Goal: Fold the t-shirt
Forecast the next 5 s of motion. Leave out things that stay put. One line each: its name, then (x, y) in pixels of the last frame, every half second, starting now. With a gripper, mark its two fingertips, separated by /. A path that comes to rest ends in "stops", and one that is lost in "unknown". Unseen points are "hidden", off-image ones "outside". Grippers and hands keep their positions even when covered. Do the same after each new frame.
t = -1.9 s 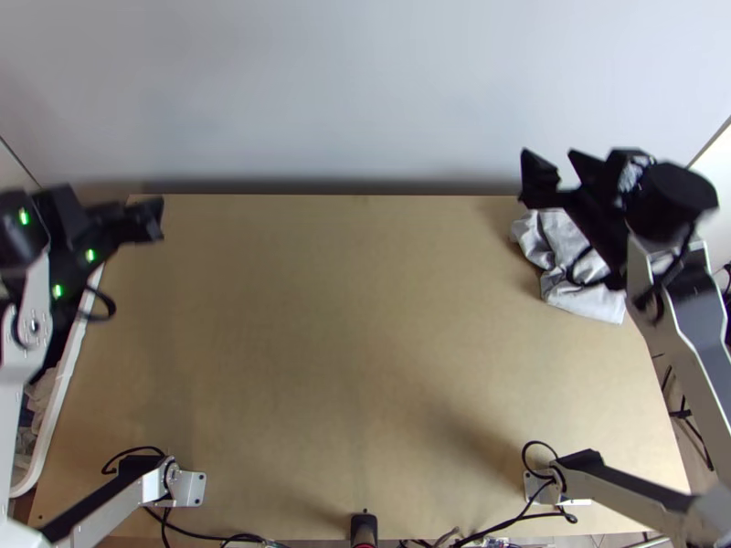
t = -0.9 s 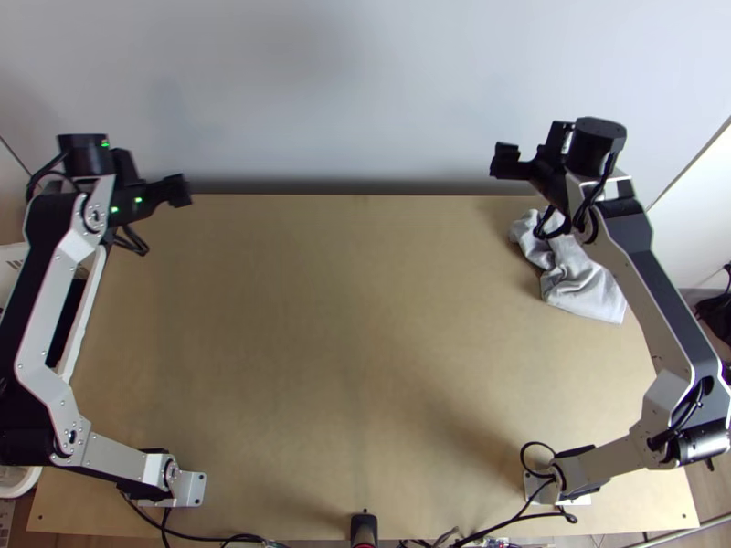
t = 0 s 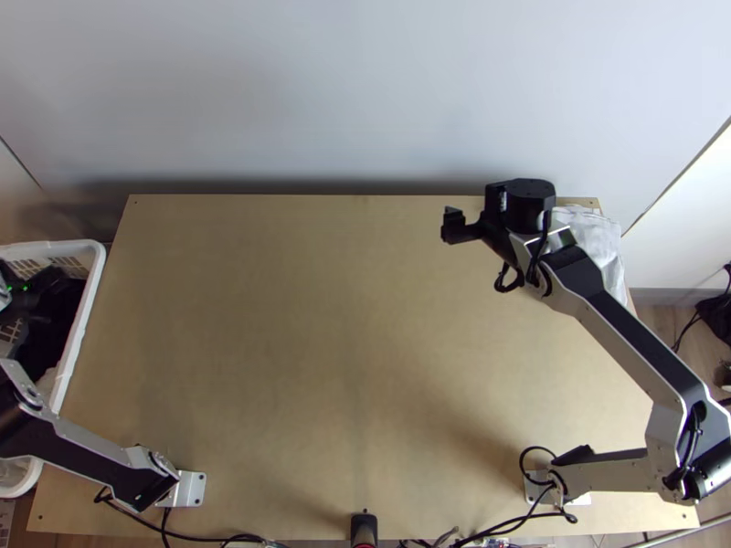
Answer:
robot's left gripper: (28, 307)/(62, 284) (16, 342)/(48, 319) (10, 358)/(41, 336) (22, 371)/(51, 350) (31, 365)/(31, 365) (2, 341)/(2, 341) (21, 358)/(29, 352) (36, 365)/(45, 357) (45, 365)/(53, 359) (36, 361)/(36, 361) (23, 366)/(35, 358)
robot's right gripper: (442, 204)/(486, 195) (439, 209)/(485, 198) (445, 214)/(492, 203) (448, 217)/(495, 206) (453, 218)/(500, 208) (457, 219)/(505, 209) (458, 220)/(505, 209) (458, 217)/(505, 204) (458, 216)/(506, 203) (457, 215)/(505, 201) (453, 218)/(500, 204)

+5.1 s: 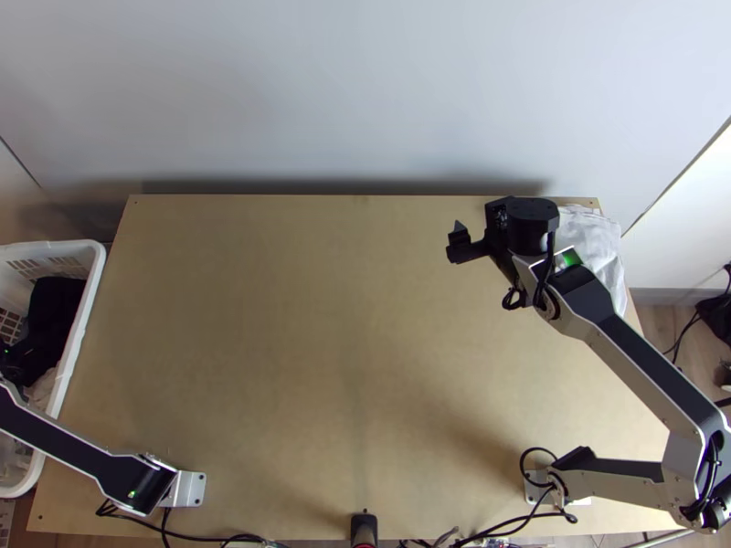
black t-shirt with chess print: (43, 329) (43, 329) (43, 329) (40, 321) (34, 311) (33, 300) (32, 294) (32, 291) (53, 280) (116, 295) (191, 326)
robot's left gripper: (18, 368)/(40, 354) (31, 370)/(58, 353) (51, 363)/(52, 362) (11, 315)/(11, 315) outside outside outside outside (16, 176)/(16, 176) (204, 237)/(204, 237) (330, 308)/(330, 308)
robot's right gripper: (452, 219)/(499, 204) (450, 220)/(496, 204) (449, 218)/(495, 202) (448, 220)/(494, 204) (450, 221)/(496, 204) (453, 223)/(500, 206) (454, 223)/(502, 207) (458, 225)/(506, 209) (472, 234)/(521, 219) (489, 239)/(539, 228) (534, 230)/(588, 229)

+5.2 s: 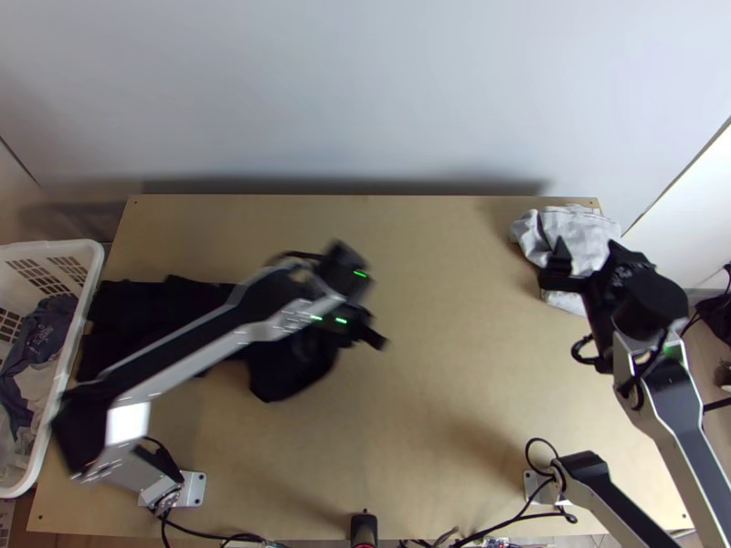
black t-shirt with chess print: (219, 337) (291, 353) (360, 363) (365, 365) stops
robot's left gripper: (371, 327)/(371, 327) (469, 366)/(469, 366) (520, 424)/(520, 424) (516, 411)/(545, 438) (482, 364)/(511, 395) (404, 278)/(439, 300) (231, 226)/(268, 226) (155, 271)/(189, 260) (140, 321)/(174, 308) (133, 337)/(167, 323) (131, 338)/(166, 324)
robot's right gripper: (556, 233)/(610, 237) (614, 241)/(672, 256) (647, 252)/(706, 272) (646, 257)/(704, 277) (619, 254)/(675, 269) (552, 246)/(603, 249) (437, 254)/(478, 250) (343, 304)/(381, 289) (278, 326)/(316, 304) (255, 332)/(290, 309) (270, 320)/(290, 306)

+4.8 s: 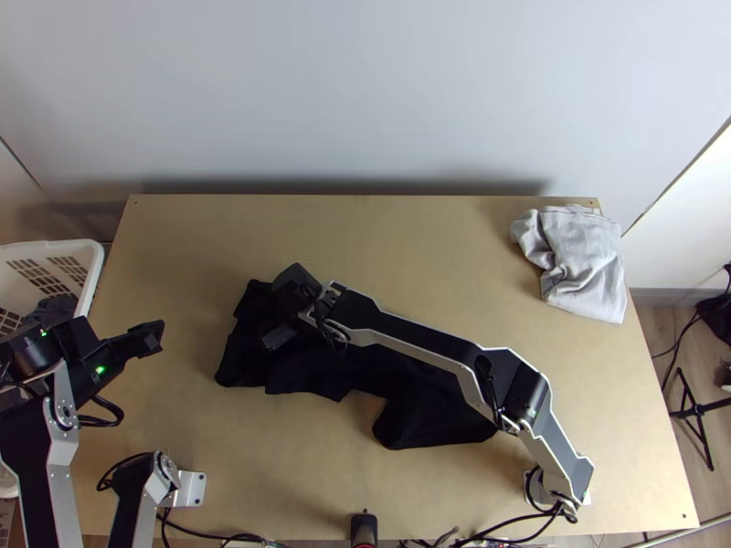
black t-shirt with chess print: (370, 366) (370, 365) (358, 349) (350, 333) (357, 316) (365, 299) (369, 285) (372, 275) (376, 268) stops
robot's left gripper: (131, 337)/(166, 323) (131, 336)/(166, 323) (146, 324)/(180, 314) (189, 310)/(221, 305) (249, 327)/(278, 332) (329, 346)/(357, 365) (392, 366)/(420, 389) (391, 385)/(391, 385) (334, 362)/(334, 362) (351, 355)/(369, 366) (378, 354)/(406, 370)
robot's right gripper: (258, 328)/(292, 306) (275, 295)/(277, 294) (256, 219)/(257, 218) (280, 170)/(281, 170) (312, 117)/(314, 117) (331, 101)/(332, 101) (347, 91)/(348, 91) (365, 79)/(366, 79) (368, 77)/(369, 77) (364, 82)/(366, 82) (365, 86)/(367, 86)

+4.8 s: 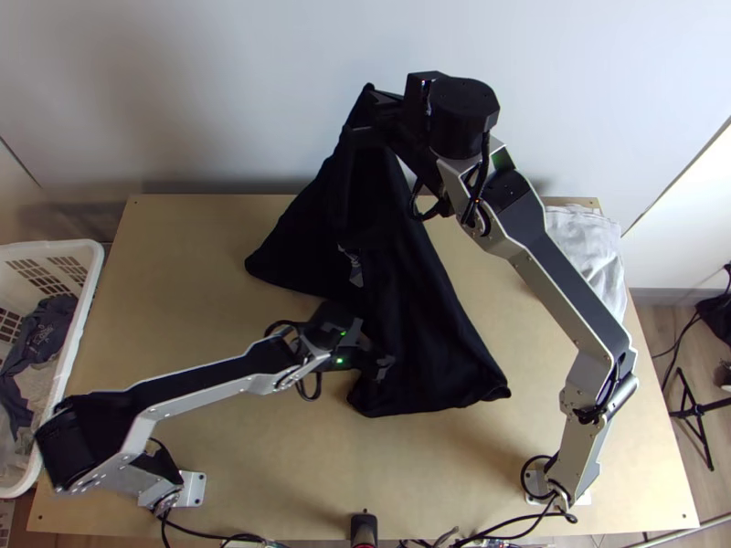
black t-shirt with chess print: (376, 271) (377, 270) (359, 256) (344, 245) (335, 259) (348, 274) (364, 277) (367, 280) stops
robot's left gripper: (369, 349)/(396, 364) (397, 371)/(398, 372) (310, 314)/(310, 314) (256, 277)/(256, 277) (244, 233)/(244, 233) (264, 253)/(264, 253) (254, 252)/(254, 252) (267, 268)/(267, 268) (268, 293)/(269, 293) (260, 299)/(268, 298) (253, 295)/(262, 295)
robot's right gripper: (365, 86)/(367, 86) (370, 84)/(371, 84) (416, 61)/(418, 61) (471, 82)/(472, 82) (471, 178)/(472, 177) (471, 273)/(472, 273) (515, 304)/(516, 303) (510, 332)/(546, 319) (472, 312)/(509, 307) (401, 284)/(436, 278) (389, 299)/(423, 292)

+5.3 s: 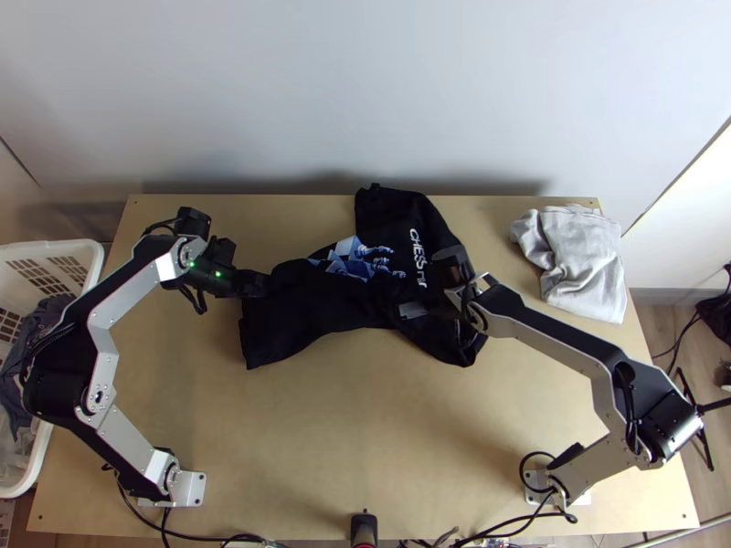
black t-shirt with chess print: (365, 283) (366, 282) (367, 277) (367, 275) (367, 274) (368, 272) (367, 270) (366, 269) (367, 245) (369, 207) (370, 169)
robot's left gripper: (254, 297)/(263, 297) (253, 299)/(262, 299) (247, 312)/(271, 310) (250, 329)/(278, 330) (222, 326)/(252, 325) (231, 346)/(260, 340) (239, 338)/(267, 328) (247, 320)/(247, 320) (211, 274)/(211, 274) (138, 197)/(138, 197) (30, 125)/(30, 125)
robot's right gripper: (395, 299)/(419, 293) (413, 288)/(416, 287) (445, 219)/(447, 218) (466, 197)/(468, 196) (462, 193)/(464, 193) (463, 185)/(465, 184) (468, 183)/(470, 182) (472, 184)/(475, 184) (481, 176)/(483, 175) (544, 105)/(546, 105) (667, 3)/(670, 4)

